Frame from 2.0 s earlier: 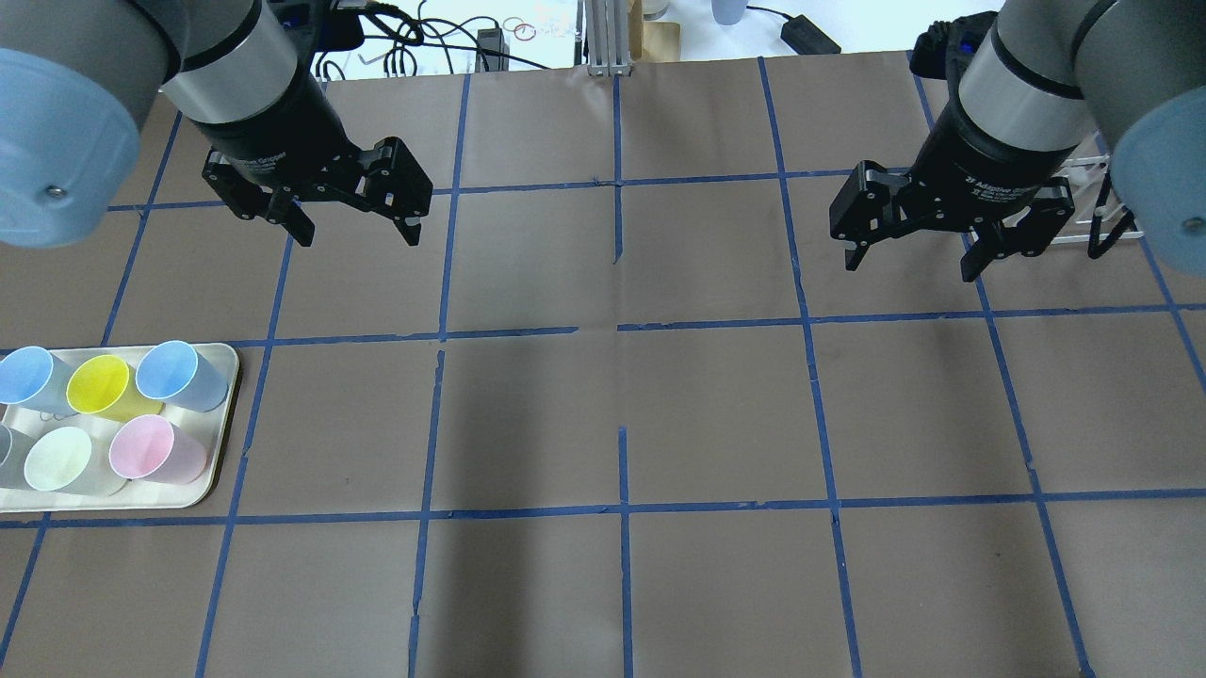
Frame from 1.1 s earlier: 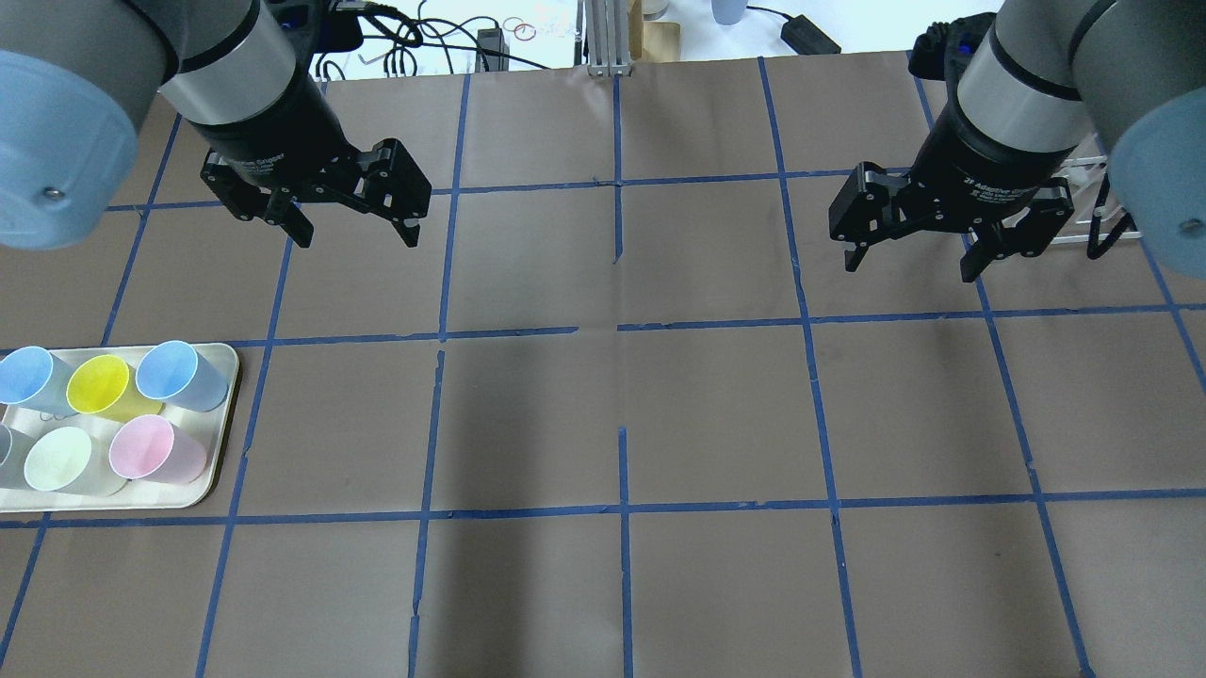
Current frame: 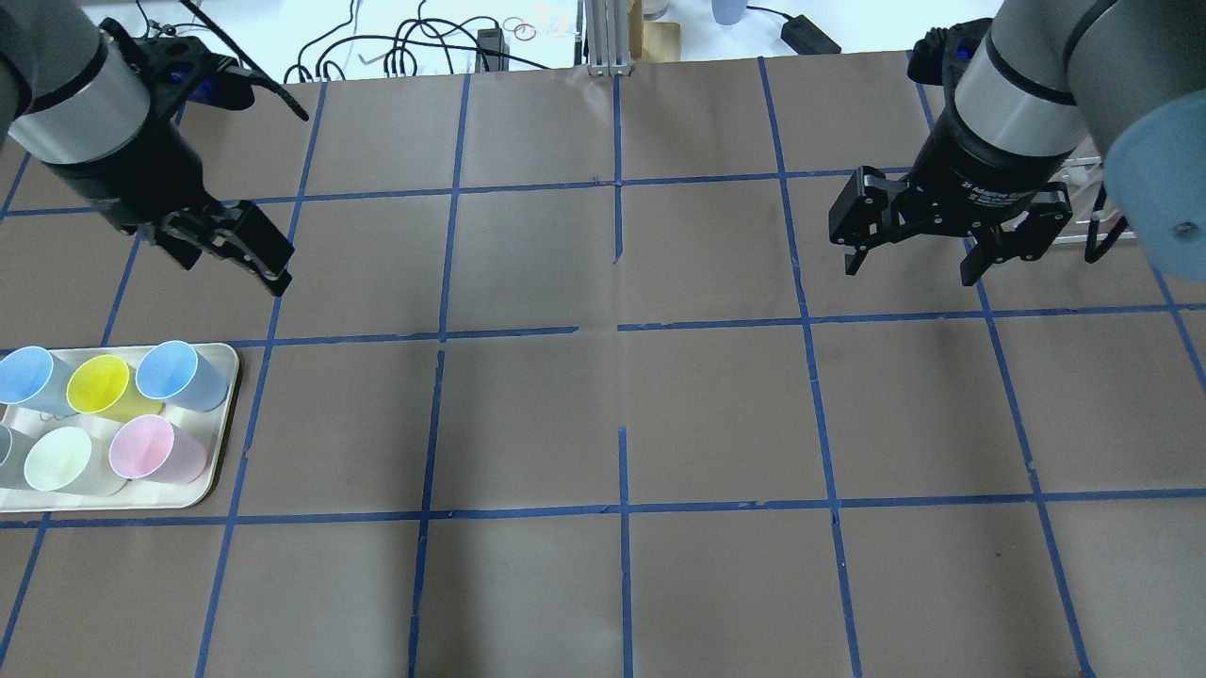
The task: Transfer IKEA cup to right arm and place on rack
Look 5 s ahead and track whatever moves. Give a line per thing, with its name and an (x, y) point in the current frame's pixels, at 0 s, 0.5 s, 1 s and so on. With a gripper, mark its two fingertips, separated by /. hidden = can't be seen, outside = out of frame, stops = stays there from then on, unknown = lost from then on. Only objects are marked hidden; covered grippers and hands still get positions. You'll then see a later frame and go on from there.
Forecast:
white plastic cup: (73, 461) (73, 461) (73, 461) (73, 461) (73, 461) (73, 461) (73, 461) (73, 460) (65, 454) (27, 445) (88, 384)
robot's left gripper: (196, 263)/(279, 287) (104, 293)/(168, 330) (52, 328)/(103, 372) (25, 361)/(64, 409) (29, 384)/(54, 434) (36, 395)/(61, 443) (49, 415)/(72, 460) (60, 430)/(70, 450) (53, 437)/(54, 438) outside (40, 374)/(40, 375)
robot's right gripper: (855, 265)/(961, 276) (855, 265)/(960, 276) (855, 266)/(960, 277) (862, 265)/(968, 274) (862, 269)/(968, 277) (860, 265)/(965, 273) (865, 261)/(972, 270) (867, 257)/(975, 266) (865, 252)/(973, 263) (856, 243)/(963, 256) (776, 199)/(862, 232)

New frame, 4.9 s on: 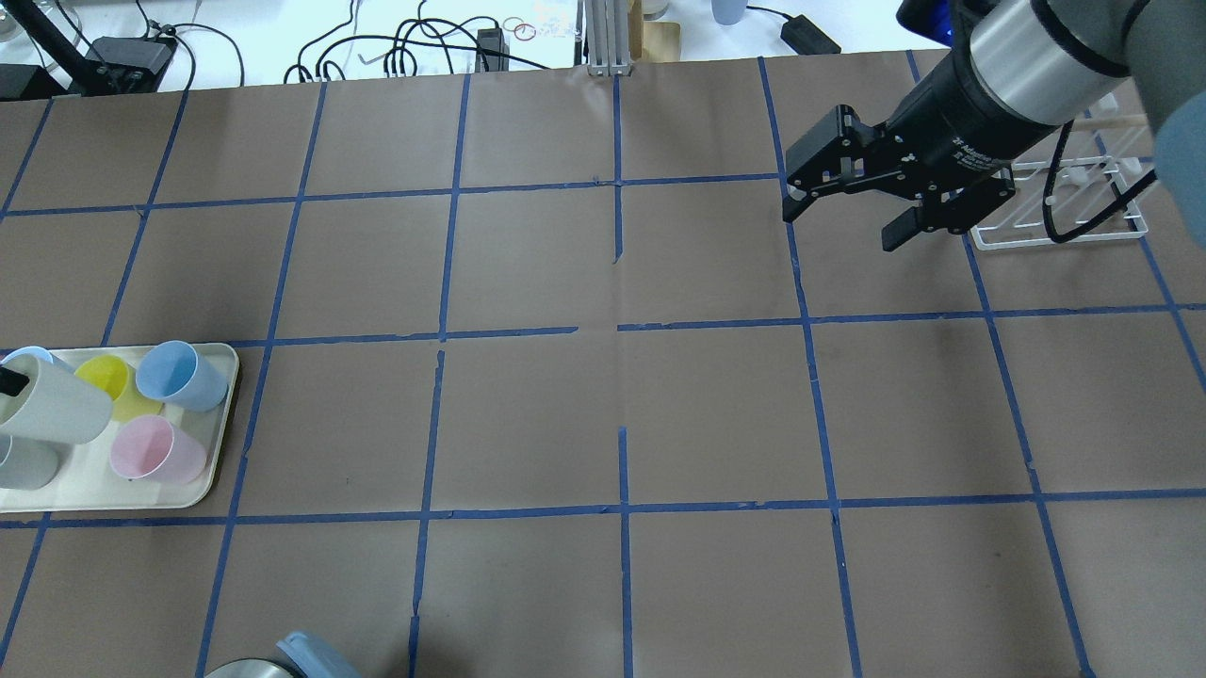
white plastic cup: (55, 401) (226, 312) (382, 226) (516, 145) (601, 96) (621, 96) (631, 101) (634, 103) (648, 89) (683, 60) (718, 30)
robot's left gripper: (16, 386)/(17, 387) (192, 308)/(192, 309) (371, 238)/(371, 237) (509, 162)/(509, 161) (584, 125)/(584, 123) (599, 129)/(599, 127) (610, 134)/(610, 132) (613, 136)/(613, 135) (613, 137)/(613, 135) (613, 145)/(612, 131) (600, 172)/(592, 99)
robot's right gripper: (794, 215)/(886, 242) (709, 75)/(764, 153) (702, 7)/(717, 121) (720, 2)/(717, 123) (718, 4)/(712, 129) outside/(704, 118) (691, 1)/(684, 131) (669, 16)/(667, 142) (656, 35)/(656, 130) (659, 25)/(659, 117) outside/(711, 72)

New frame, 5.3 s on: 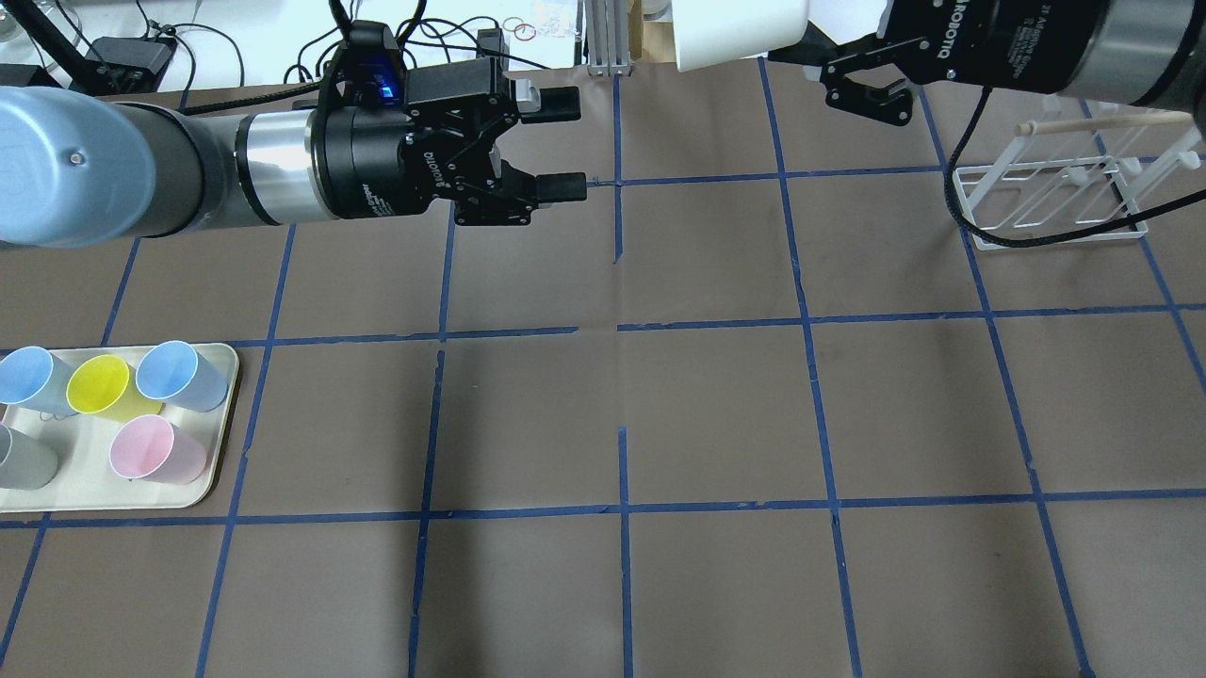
white plastic cup: (741, 11) (827, 48) (892, 157) (996, 221) (1067, 201) (1093, 174) (1096, 154) (1097, 155) (1093, 161) (1086, 171) (1077, 181)
robot's left gripper: (590, 185)/(585, 109) (511, 269)/(532, 226) (387, 310)/(453, 292) (327, 278)/(416, 268) (299, 248)/(393, 239) (288, 242)/(383, 234) (272, 233)/(370, 227) (273, 234)/(370, 229) (275, 221)/(371, 215) (275, 228)/(372, 222) (280, 241)/(376, 236)
robot's right gripper: outside/(771, 41) outside/(860, 66) (903, 110)/(936, 157) (1001, 197)/(1055, 200) (1059, 172)/(1115, 155) (1097, 148)/(1154, 131) (1093, 130)/(1148, 114) (1096, 128)/(1150, 114) (1093, 134)/(1145, 121) (1085, 144)/(1135, 133) (1075, 156)/(1124, 145)

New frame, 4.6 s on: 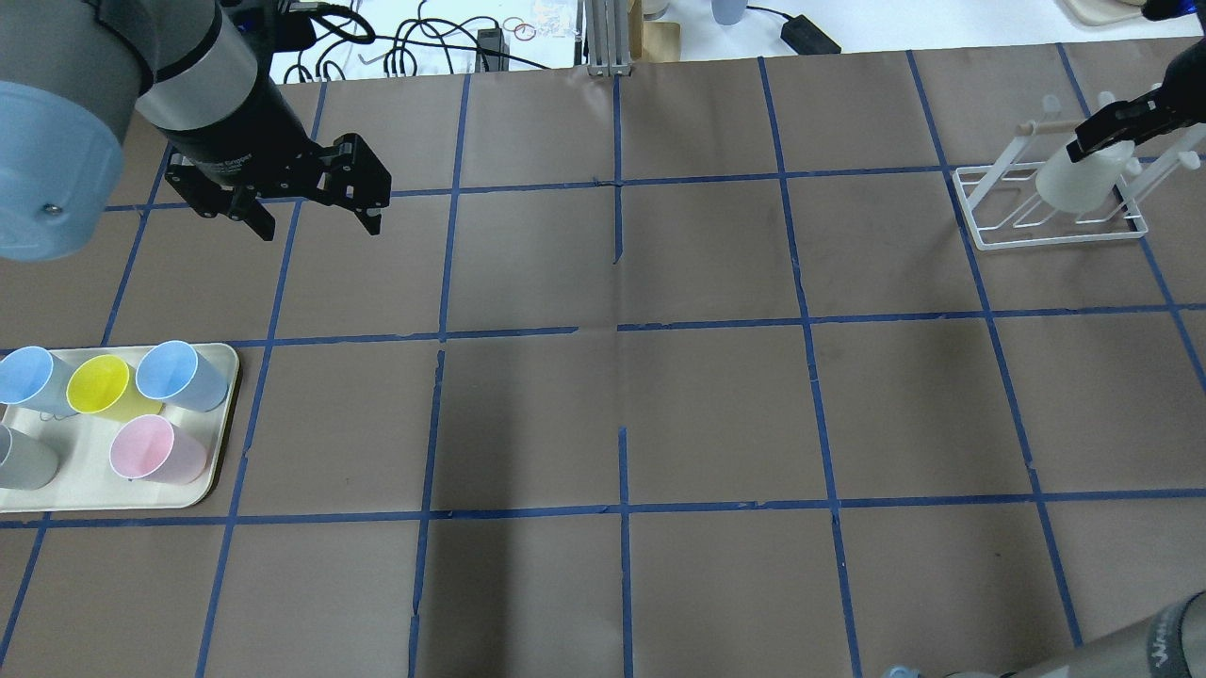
white plastic cup: (1083, 173) (1075, 183) (1070, 193) (1066, 202) (1062, 203) (1059, 203) (1059, 203) (1059, 203) hidden hidden hidden
robot's right gripper: (1083, 147)/(1133, 135) (1074, 158)/(1122, 147) (1073, 169)/(1119, 160) (1067, 179)/(1112, 170) (1064, 179)/(1121, 168) (1076, 175)/(1147, 164) (1102, 187)/(1194, 187) (996, 209)/(1104, 211) (901, 236)/(1013, 235) (868, 282)/(975, 287) (859, 288)/(967, 296)

